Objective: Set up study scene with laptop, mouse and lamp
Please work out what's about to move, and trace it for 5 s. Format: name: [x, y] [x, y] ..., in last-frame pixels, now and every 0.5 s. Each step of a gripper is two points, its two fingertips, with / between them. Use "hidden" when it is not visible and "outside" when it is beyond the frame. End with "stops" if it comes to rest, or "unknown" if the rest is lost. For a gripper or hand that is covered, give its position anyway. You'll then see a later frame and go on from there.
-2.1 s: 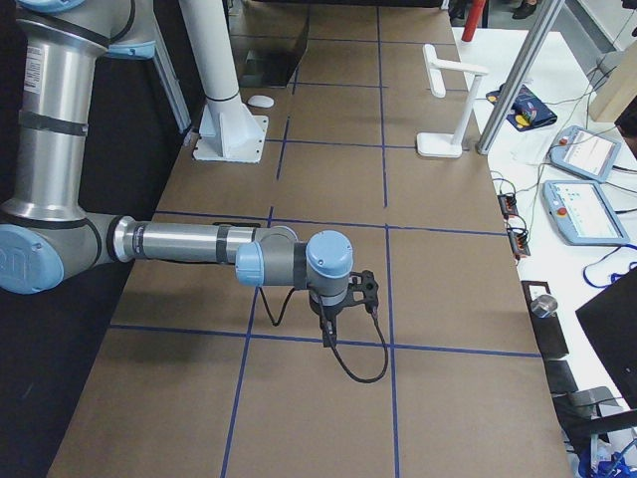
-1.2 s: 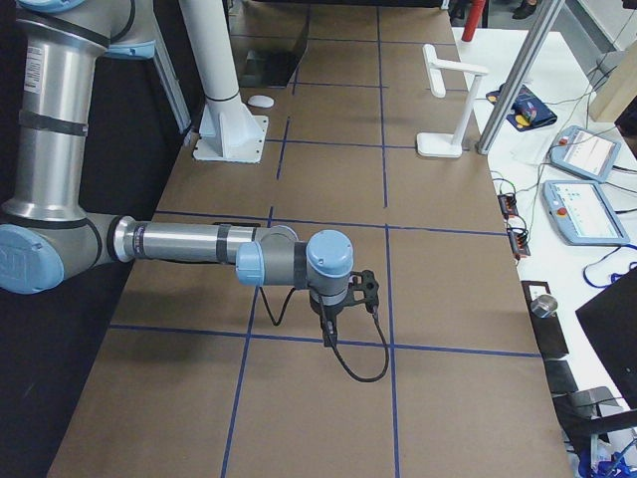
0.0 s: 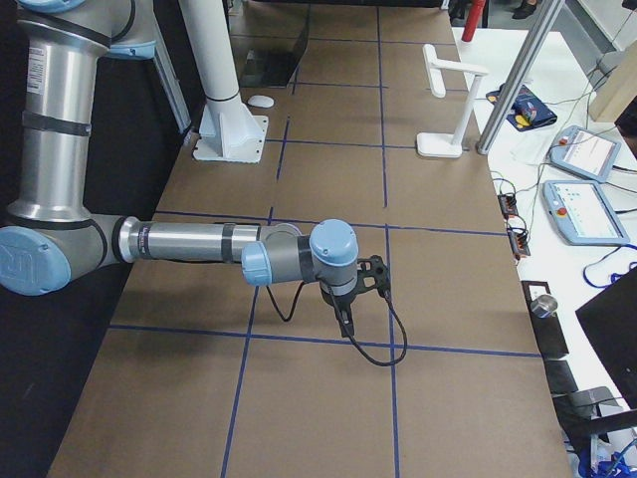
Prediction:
grey open laptop: [278, 61] [278, 61] [278, 61] [278, 61] [277, 62] [276, 63] [286, 67] [299, 72] [318, 82] [340, 93] [361, 105]
robot's left gripper: outside/[361, 5] [354, 18]/[342, 21] [333, 28]/[318, 28] [317, 40]/[301, 38] [310, 44]/[299, 42] [303, 44]/[301, 44] [312, 40]/[310, 39] [325, 39]/[324, 39] [344, 45]/[343, 45] [368, 58]/[367, 58] [394, 72]/[392, 72]

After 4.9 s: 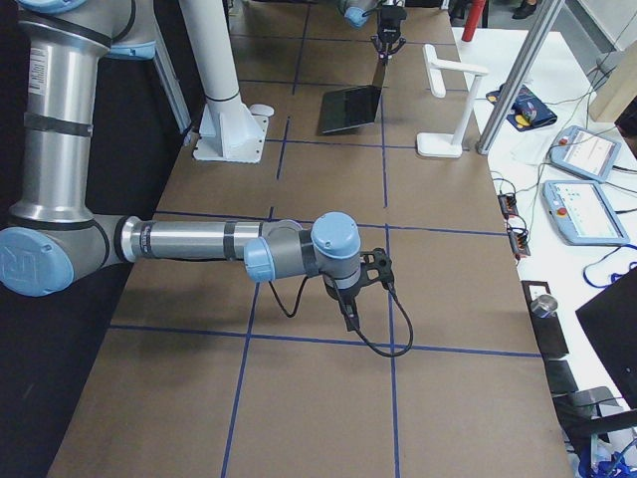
grey open laptop: [356, 102] [372, 114] [377, 118] stops
robot's left gripper: [387, 69]/[386, 69] [402, 82]/[401, 82] [400, 89]/[397, 89] [394, 74]/[381, 75] [386, 51]/[371, 53] [382, 34]/[364, 37] [370, 24]/[359, 31] [360, 13]/[354, 21] [359, 8]/[353, 17] stops
robot's right gripper: [343, 291]/[352, 324] [343, 290]/[352, 323] [343, 288]/[353, 321] [343, 288]/[353, 321] [343, 288]/[352, 321] [344, 286]/[352, 320] [344, 272]/[350, 305] [326, 228]/[324, 257] [300, 218]/[295, 245] [284, 217]/[278, 242] [268, 234]/[262, 259]

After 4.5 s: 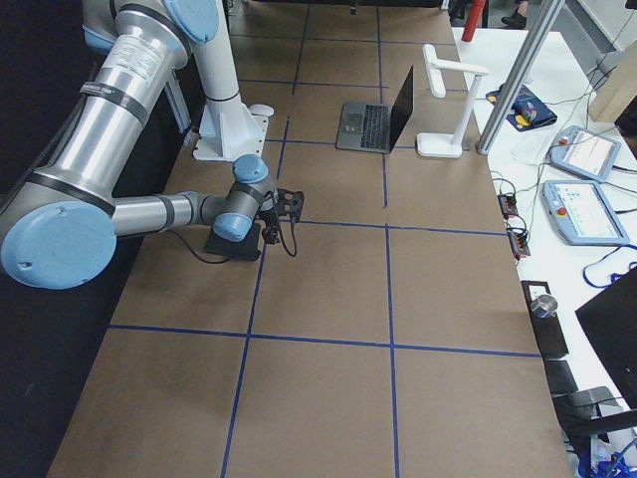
black mouse pad: [233, 242] [233, 242] [233, 242] [233, 241] [234, 238] [243, 228] [267, 210] [300, 194] [332, 178] [358, 168] [369, 172]
robot's right gripper: [284, 217]/[278, 242] [267, 234]/[262, 260] [254, 243]/[250, 267] [250, 244]/[247, 264] [249, 253]/[249, 254] [264, 235]/[263, 235] [293, 215]/[293, 216] [325, 197]/[325, 197] [356, 174]/[356, 175] [375, 170]/[375, 170] [386, 171]/[386, 172]

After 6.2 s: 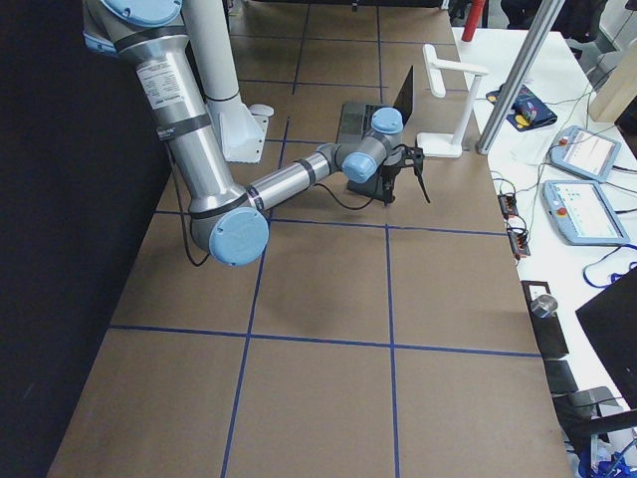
robot's left gripper: [361, 6]/[354, 14] [348, 28]/[342, 37] [331, 51]/[326, 61] [303, 75]/[298, 85] [275, 87]/[268, 98] [262, 93]/[254, 103] [263, 99]/[256, 110] [264, 103]/[258, 114] stops
robot's right gripper: [389, 181]/[389, 203] [383, 216]/[392, 239] [352, 279]/[366, 309] [330, 304]/[341, 336] stops

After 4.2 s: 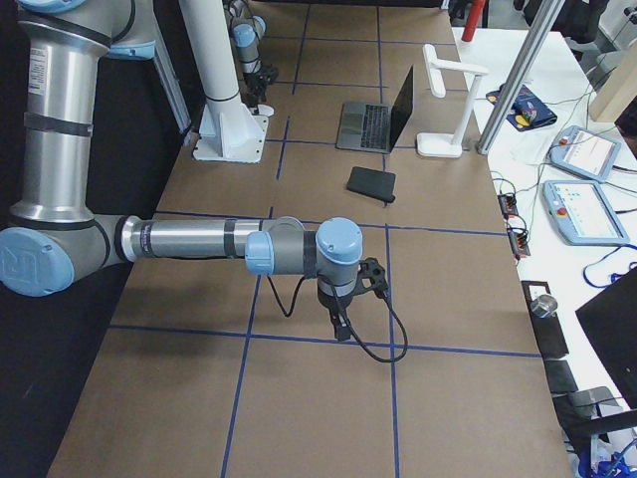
white computer mouse: [261, 111] [261, 111] [261, 111] [261, 110] [260, 109] [262, 108] [276, 104] [297, 113] [318, 121] [338, 141] [354, 163]
robot's left gripper: [265, 103]/[258, 115] [265, 105]/[259, 115] [264, 105]/[258, 115] [264, 105]/[258, 116] [263, 108]/[259, 115] [264, 105]/[260, 113] [280, 100]/[276, 107] [300, 99]/[297, 106] [320, 115]/[317, 123] [342, 141]/[340, 150] [357, 163]/[356, 174]

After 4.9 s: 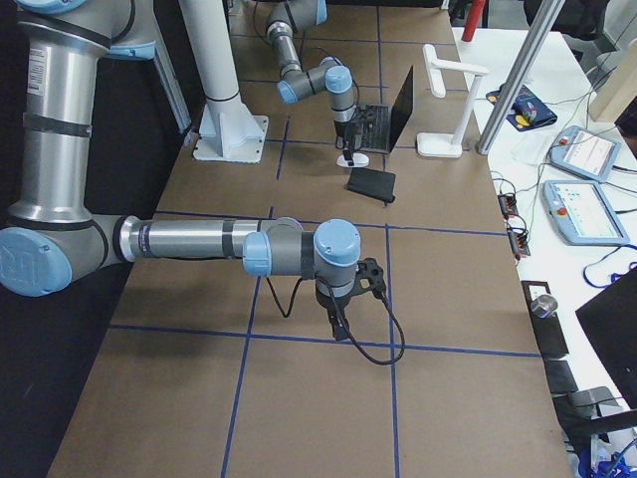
white computer mouse: [352, 160] [358, 171] [362, 180] stops
robot's left gripper: [354, 158]/[353, 168] [361, 172]/[360, 182] [362, 175]/[361, 186] [364, 168]/[363, 183] [363, 144]/[361, 157] [354, 103]/[349, 115] [360, 61]/[351, 72] [370, 17]/[362, 26] outside/[352, 7] outside/[344, 2] outside/[344, 2]

